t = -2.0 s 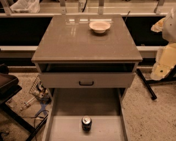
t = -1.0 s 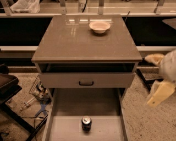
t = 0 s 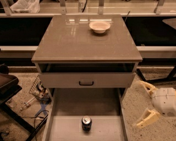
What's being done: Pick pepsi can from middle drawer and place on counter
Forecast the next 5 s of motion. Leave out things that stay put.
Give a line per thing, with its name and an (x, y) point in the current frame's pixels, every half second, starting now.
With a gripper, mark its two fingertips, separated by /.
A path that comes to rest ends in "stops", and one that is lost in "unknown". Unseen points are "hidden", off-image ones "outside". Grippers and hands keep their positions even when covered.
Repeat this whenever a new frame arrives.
blue pepsi can: (87, 124) (87, 124) (87, 124) (87, 124) (87, 124) (87, 124) (87, 124) (86, 123) (86, 123) (85, 122) (85, 119)
robot gripper: (137, 82)/(134, 126) (123, 89)/(119, 131) (107, 100)/(103, 139) (99, 104)/(97, 140) (96, 105)/(93, 140) (91, 105)/(88, 138) (86, 105)/(85, 136) (82, 112)/(82, 130) (80, 115)/(81, 127) (80, 115)/(81, 126) (80, 112)/(81, 123)

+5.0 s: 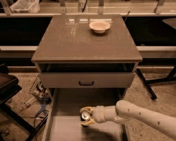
blue pepsi can: (85, 119) (88, 102) (88, 91) (88, 81) (87, 72) (87, 55) (83, 44) (75, 37) (76, 31) (77, 36) (77, 38)
robot gripper: (80, 112)/(81, 123) (83, 93)/(82, 104) (84, 80)/(82, 91) (83, 71)/(81, 81) (83, 61)/(81, 71) (81, 44)/(79, 53) (75, 33)/(75, 41) (68, 27)/(67, 35) (69, 20)/(68, 28) (70, 26)/(69, 33) (70, 28)/(69, 35)

